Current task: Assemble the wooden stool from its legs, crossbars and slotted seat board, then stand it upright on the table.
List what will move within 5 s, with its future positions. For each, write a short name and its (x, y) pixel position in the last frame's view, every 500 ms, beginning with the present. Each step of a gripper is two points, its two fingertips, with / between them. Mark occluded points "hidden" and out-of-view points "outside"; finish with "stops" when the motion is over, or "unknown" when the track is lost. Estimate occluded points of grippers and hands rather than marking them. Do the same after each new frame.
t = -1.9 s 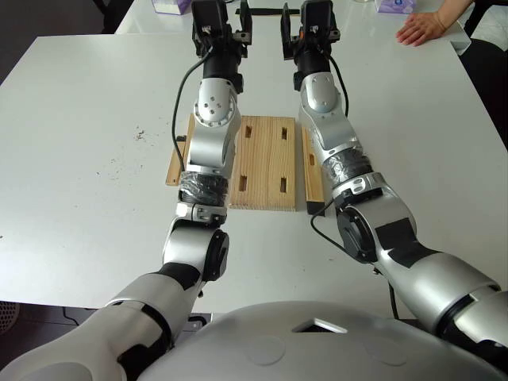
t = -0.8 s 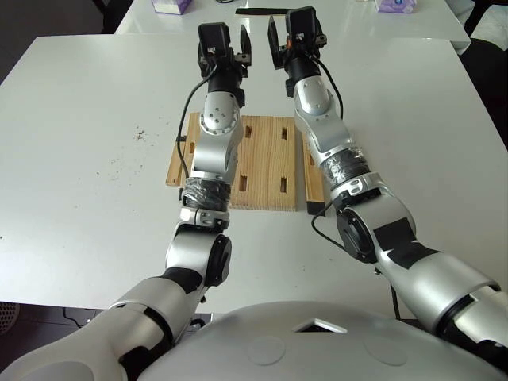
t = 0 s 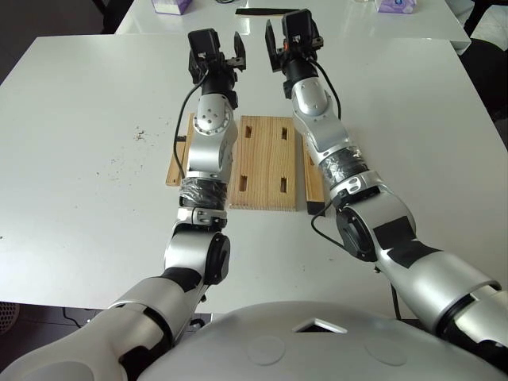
short wooden crossbar: (176, 160) hidden (176, 160) (176, 160) (175, 160) (174, 159) (153, 111) (213, 48) (262, 40) (276, 57) (282, 66)
left gripper: (237, 32)/(193, 34) (217, 65)/(173, 67) (174, 144)/(140, 136) (179, 163)/(149, 156) (181, 173)/(157, 165) (179, 170)/(162, 165) (159, 121)/(143, 122) (217, 62)/(203, 59) (260, 64)/(247, 56) (271, 87)/(259, 77) (277, 97)/(266, 86)
right gripper: (268, 20)/(311, 17) (273, 12)/(317, 10) (287, 17)/(330, 16) (297, 16)/(337, 12) (295, 15)/(334, 11) (298, 12)/(337, 8) (300, 18)/(332, 22) (288, 7)/(309, 8) (284, 6)/(299, 0) (284, 10)/(294, 1) (282, 12)/(284, 3)

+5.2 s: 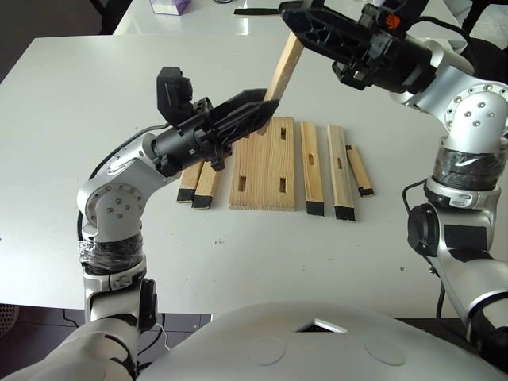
short wooden crossbar: (284, 69) (297, 63) (301, 133) (328, 144) (344, 143) (348, 145) (348, 150) stops
left gripper: (279, 101)/(268, 90) (263, 109)/(251, 96) (199, 76)/(185, 89) (188, 75)/(172, 86) (185, 77)/(169, 88) (186, 80)/(170, 91) (187, 82)/(171, 93) (185, 85)/(169, 95) (183, 88)/(167, 98) (180, 91)/(164, 101) (170, 97)/(155, 108)
right gripper: (281, 13)/(280, 3) (294, 24)/(296, 11) (289, 124)/(294, 110) (316, 138)/(319, 124) (332, 136)/(335, 122) (337, 138)/(339, 124) (339, 143)/(342, 130) (336, 148)/(341, 134) (331, 153)/(338, 139) (327, 159)/(335, 143) (337, 142)/(348, 123)

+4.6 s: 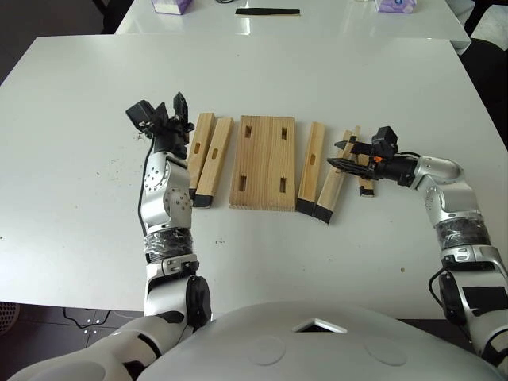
left gripper: (179, 92)/(164, 102) (168, 99)/(152, 110) (160, 103)/(145, 115) (166, 100)/(151, 110) (163, 97)/(147, 108) (154, 81)/(134, 94) (144, 64)/(120, 80) (149, 60)/(123, 76) (163, 62)/(139, 77) (169, 58)/(146, 73) (165, 52)/(142, 68)
right gripper: (326, 160)/(334, 144) (340, 138)/(351, 117) (344, 116)/(358, 93) (316, 103)/(332, 84) (317, 116)/(334, 99) (316, 151)/(333, 132) (315, 186)/(332, 165) (319, 198)/(339, 177) (321, 193)/(346, 176) (321, 190)/(350, 177) (329, 190)/(354, 180)

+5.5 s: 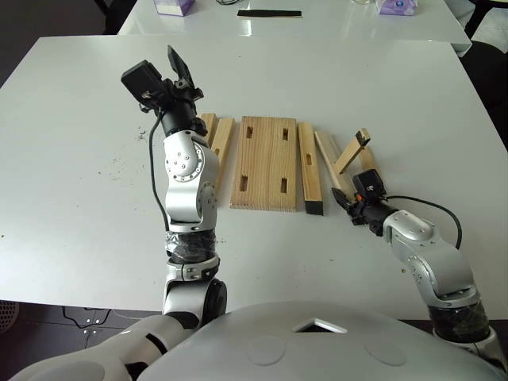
short wooden crossbar: (352, 151) hidden hidden hidden (398, 25) (388, 48) (369, 72) (352, 77) (314, 81) (276, 86) (251, 123)
pale wooden leg with black tip: (340, 176) (337, 98) (333, 20) (327, 39) (317, 64) (305, 79) (286, 95) (274, 103) (251, 107) (229, 111) (201, 128)
left gripper: (168, 45)/(145, 60) (199, 23)/(174, 30) (230, 0)/(202, 0) (267, 5)/(239, 3) (313, 12)/(286, 6) (313, 67)/(295, 58) (311, 91)/(305, 77) (299, 102)/(292, 88) (273, 106)/(263, 90) (246, 110)/(234, 93) (219, 136)/(213, 113)
right gripper: (332, 188)/(353, 180) (326, 100)/(345, 94) (321, 13)/(337, 8) (317, 50)/(335, 40) (312, 103)/(333, 84) (312, 129)/(329, 105) (306, 151)/(318, 125) (310, 146)/(322, 121) (322, 126)/(336, 106) (334, 106)/(350, 90) (352, 62)/(377, 60)

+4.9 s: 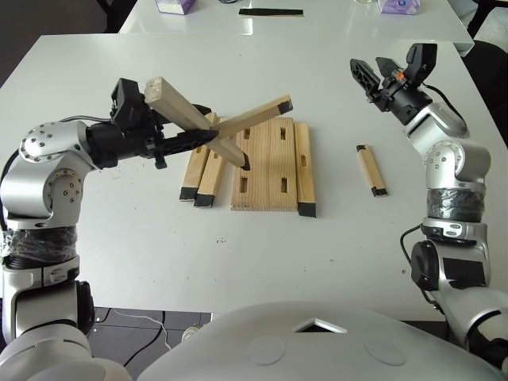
short wooden crossbar: (251, 118) (254, 143) (254, 153) (263, 163) stops
wooden leg with black tip: (197, 156) (197, 156) (197, 156) (197, 156) (197, 156) (197, 156) (197, 157) (195, 158) (194, 159) (175, 124) (107, 4)
pale wooden leg with black tip: (200, 125) (203, 140) (203, 149) (214, 155) (218, 157) (215, 160) stops
left gripper: (219, 133)/(211, 110) (221, 152)/(218, 129) (220, 161)/(218, 138) (231, 170)/(230, 146) (228, 178)/(226, 154) (200, 182)/(191, 157) (194, 164)/(175, 146) (195, 171)/(174, 160) (197, 179)/(174, 174) (181, 134)/(158, 131) (119, 0)/(91, 0)
right gripper: (351, 59)/(376, 57) (358, 73)/(383, 73) (364, 79)/(388, 79) (353, 82)/(377, 82) (350, 88)/(374, 88) (355, 93)/(379, 95) (355, 94)/(379, 97) (353, 102)/(377, 107) (351, 111)/(375, 116) (349, 91)/(377, 93) (367, 11)/(414, 0)

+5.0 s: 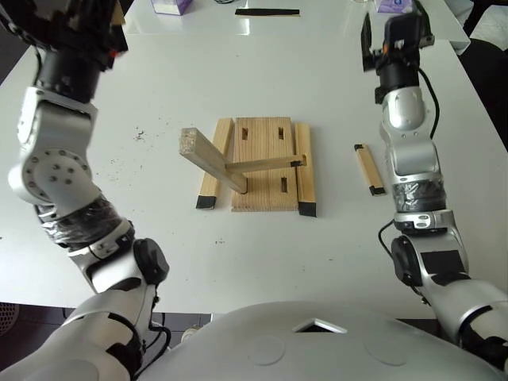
wooden leg with black tip: (107, 4) (226, 6) (248, 21) (260, 24) (268, 24) (277, 33) (306, 49) (346, 75) (328, 125) (332, 135) (341, 144)
pale wooden leg with black tip: (215, 160) (216, 160) (216, 160) (216, 160) (216, 160) (216, 160) (216, 160) (217, 160) (223, 160) stops
left gripper: (119, 0)/(91, 0) (245, 0)/(222, 0) (261, 31)/(240, 6) (262, 55)/(245, 18) (260, 65)/(245, 26) (258, 71)/(251, 34) (236, 50)/(227, 26) (191, 8)/(162, 12) (174, 41)/(149, 61) (151, 38)/(121, 54) (230, 0)/(190, 0)
right gripper: (367, 11)/(414, 0) (329, 0)/(357, 0) (342, 0)/(369, 0) (316, 0)/(335, 0) (309, 0)/(322, 0) (308, 0)/(319, 0) (310, 21)/(319, 13) (319, 75)/(326, 52) (305, 131)/(308, 109) (309, 144)/(312, 120) (317, 152)/(321, 128)

